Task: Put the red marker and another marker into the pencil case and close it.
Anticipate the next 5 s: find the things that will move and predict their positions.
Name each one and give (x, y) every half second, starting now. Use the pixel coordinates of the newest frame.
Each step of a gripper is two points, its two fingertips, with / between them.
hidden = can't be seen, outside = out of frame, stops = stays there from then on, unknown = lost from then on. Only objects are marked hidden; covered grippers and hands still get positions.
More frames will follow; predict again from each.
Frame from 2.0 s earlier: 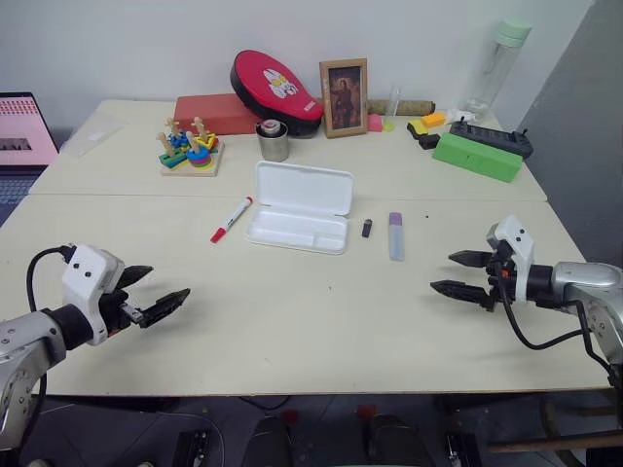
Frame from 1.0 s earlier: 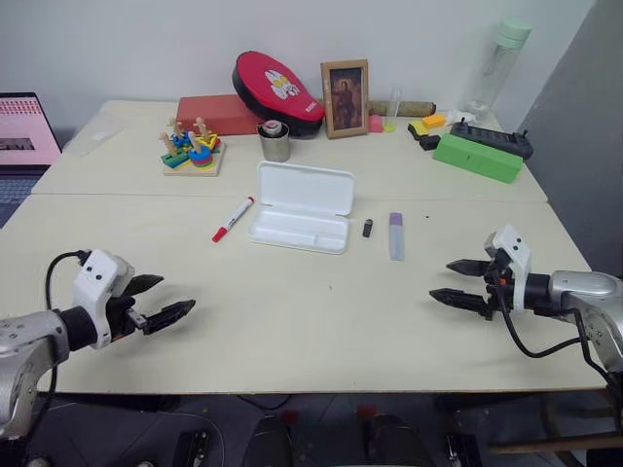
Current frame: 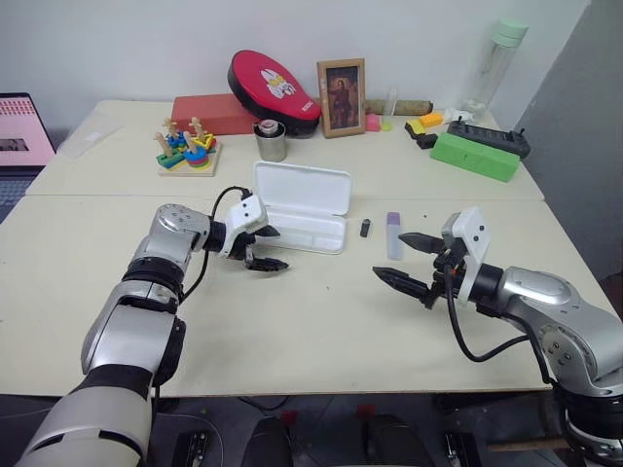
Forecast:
white plastic pencil case: (301, 207) (300, 208) (297, 213) (296, 229) (301, 252) (305, 266) stops
left gripper: (280, 233)/(289, 266) (287, 241)/(293, 263) (291, 250)/(294, 257) (291, 266)/(294, 271) (293, 291)/(296, 297) (296, 305)/(298, 315) (304, 296)/(305, 325) (268, 244)/(283, 270) (218, 200)/(248, 216) (218, 225)/(245, 234) (232, 227)/(237, 231)
right gripper: (398, 236)/(372, 269) (400, 236)/(374, 267) (403, 236)/(375, 269) (405, 235)/(379, 269) (403, 251)/(380, 287) (401, 260)/(380, 300) (399, 263)/(380, 303) (378, 214)/(357, 256) (354, 158)/(329, 200) stops

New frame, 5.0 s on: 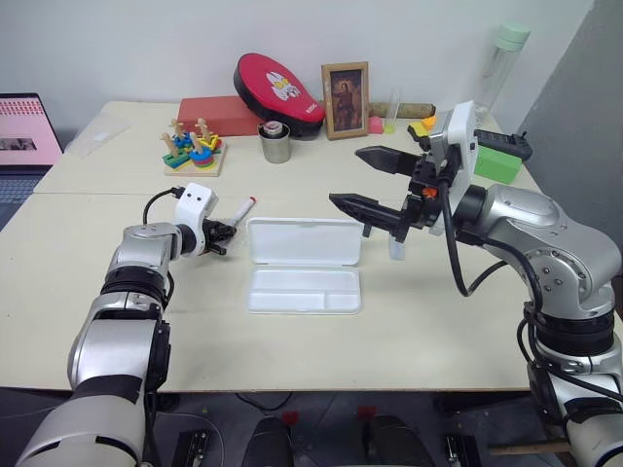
red and white marker: (235, 219) (236, 211) (289, 249) (310, 269) (312, 279) (313, 285) stops
purple-capped highlighter: (396, 236) (396, 236) (396, 236) (396, 236) (396, 236) (396, 236) (396, 236) (397, 236) (399, 220) (331, 212) (278, 278)
left gripper: (232, 227)/(237, 231) (232, 219)/(237, 222) (275, 249)/(279, 258) (295, 264)/(298, 276) (301, 271)/(302, 284) (315, 239)/(323, 275) (338, 205)/(362, 239) (347, 200)/(372, 234) (345, 199)/(370, 233) (267, 246)/(294, 279) (193, 291)/(228, 318)
right gripper: (355, 153)/(329, 196) (361, 157)/(336, 200) (383, 175)/(359, 221) (390, 198)/(368, 242) (386, 214)/(365, 256) (400, 209)/(372, 240) (409, 235)/(380, 245) (405, 243)/(388, 248) (409, 229)/(396, 234) (351, 215)/(341, 231) (298, 270)/(294, 289)

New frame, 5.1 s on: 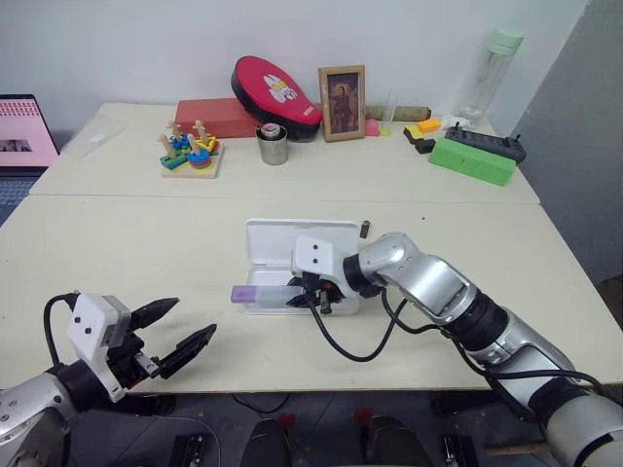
purple-capped highlighter: (270, 295) (275, 298) (280, 297) (282, 301) stops
small black eraser: (364, 230) (364, 230) (364, 230) (364, 230) (364, 230) (359, 229) (360, 228) (366, 222) (371, 208) (349, 240) (335, 301)
left gripper: (179, 300)/(216, 325) (184, 291)/(223, 318) (189, 282)/(226, 309) (197, 271)/(234, 300) (228, 217)/(265, 243) (251, 206)/(287, 231) (252, 199)/(288, 225) (251, 183)/(289, 207) (244, 199)/(280, 223) (237, 260)/(264, 293) (244, 274)/(269, 312)
right gripper: (289, 284)/(286, 304) (292, 287)/(290, 305) (295, 280)/(293, 302) (293, 257)/(287, 301) (383, 153)/(351, 180) (380, 217)/(355, 224) (374, 223)/(357, 228) (370, 220)/(362, 224) (375, 206)/(367, 211) (351, 236)/(347, 244) (336, 292)/(332, 303)

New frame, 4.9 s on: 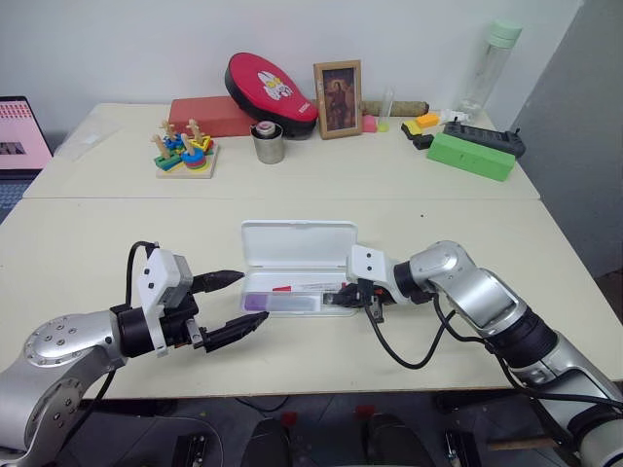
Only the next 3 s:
white plastic pencil case: (299, 269) (301, 270) (299, 270) (298, 274) (297, 281) (296, 293) (296, 293)
left gripper: (244, 274)/(269, 313) (244, 271)/(269, 309) (241, 255)/(271, 287) (212, 233)/(248, 258) (210, 243)/(243, 270) (215, 277)/(242, 311) (208, 263)/(239, 295)
right gripper: (336, 293)/(332, 301) (336, 287)/(333, 311) (308, 187)/(298, 233) (325, 188)/(314, 202) (313, 233)/(311, 238) (311, 294)/(310, 300) (313, 288)/(311, 294)

